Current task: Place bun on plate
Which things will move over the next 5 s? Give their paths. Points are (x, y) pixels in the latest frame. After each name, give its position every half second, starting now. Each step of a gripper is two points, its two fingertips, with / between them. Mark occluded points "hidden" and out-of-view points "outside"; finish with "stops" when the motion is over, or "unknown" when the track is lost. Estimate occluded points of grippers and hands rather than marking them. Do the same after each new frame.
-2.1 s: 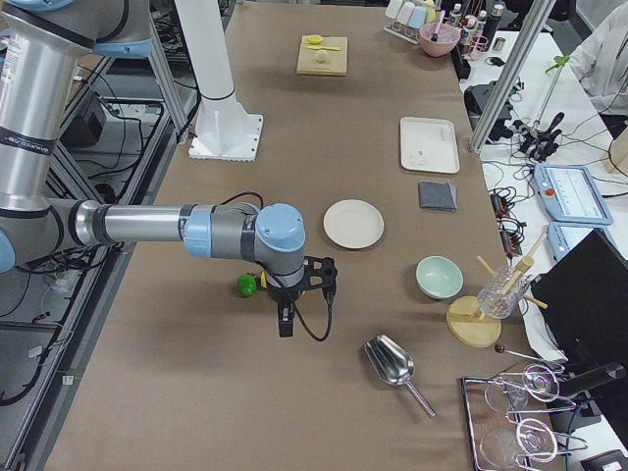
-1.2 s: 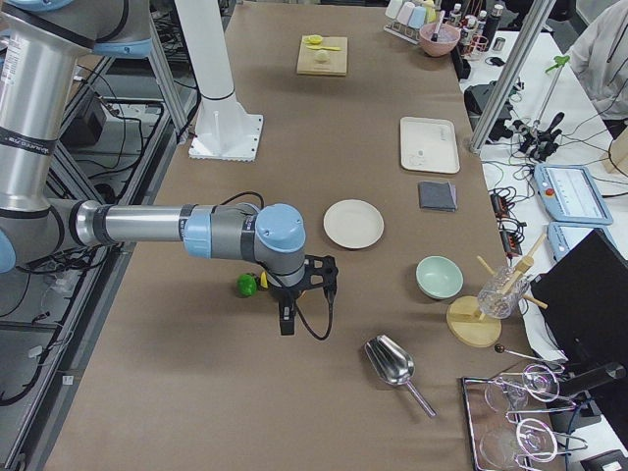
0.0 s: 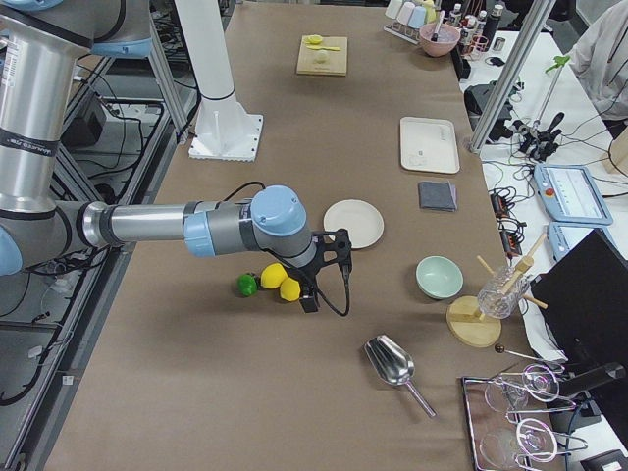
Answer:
round cream plate: (353, 224) (353, 224) (353, 224) (353, 224) (353, 222) (355, 209) (364, 182) (357, 164) (348, 148) (339, 133) (339, 132)
robot's left gripper: outside outside outside outside outside outside outside outside outside outside (353, 12)/(347, 17)
robot's right gripper: (314, 270)/(316, 305) (325, 252)/(324, 284) (350, 246)/(347, 274) (354, 235)/(351, 257) (346, 240)/(344, 253) (343, 239)/(343, 241) (352, 202)/(352, 203) (346, 164)/(345, 165) (330, 141)/(330, 142) (327, 137)/(321, 145) (346, 126)/(334, 143)

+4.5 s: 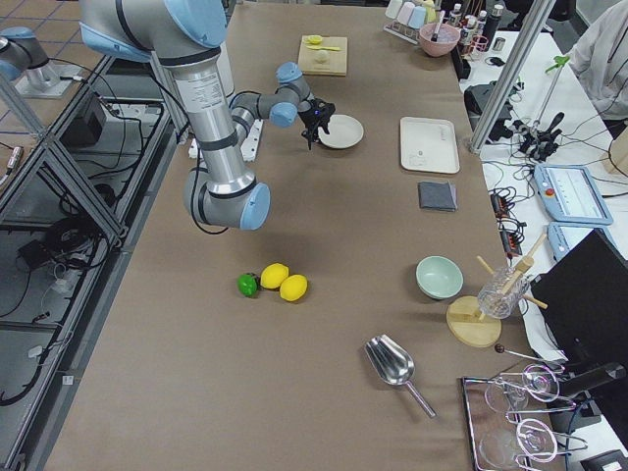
small pale bun: (322, 56) (322, 56) (322, 56) (322, 56) (322, 56) (322, 56) (324, 58) (331, 67) (339, 76) (337, 105) (337, 123)
robot's left gripper: outside (352, 14)/(346, 19) (332, 39)/(327, 46) (328, 46)/(323, 53) (327, 50)/(323, 56) (326, 53)/(322, 59) (324, 56)/(321, 60) (323, 59)/(323, 59) (338, 74)/(338, 75) (341, 108)/(341, 109) (333, 124)/(333, 126)
robot's right gripper: (328, 136)/(322, 145) (348, 126)/(336, 144) (361, 149)/(353, 170) (364, 172)/(360, 195) (364, 178)/(360, 201) (364, 180)/(360, 203) (363, 183)/(360, 206) (361, 198)/(359, 222) (348, 237)/(347, 264) (332, 265)/(327, 293) (331, 267)/(326, 296)

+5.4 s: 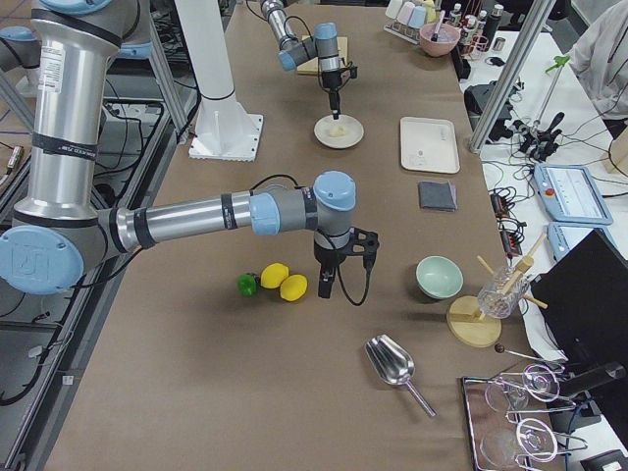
robot's left gripper: (338, 116)/(336, 120) (354, 72)/(351, 78) (374, 18)/(367, 25) outside outside/(342, 1) outside outside stops
robot's right gripper: (331, 268)/(326, 297) (327, 277)/(322, 306) (314, 303)/(312, 337) (304, 317)/(305, 354) (302, 318)/(303, 354) (302, 318)/(303, 354) (303, 317)/(304, 353) (304, 317)/(305, 353) (299, 319)/(299, 356) (297, 320)/(297, 357) (292, 326)/(290, 363)

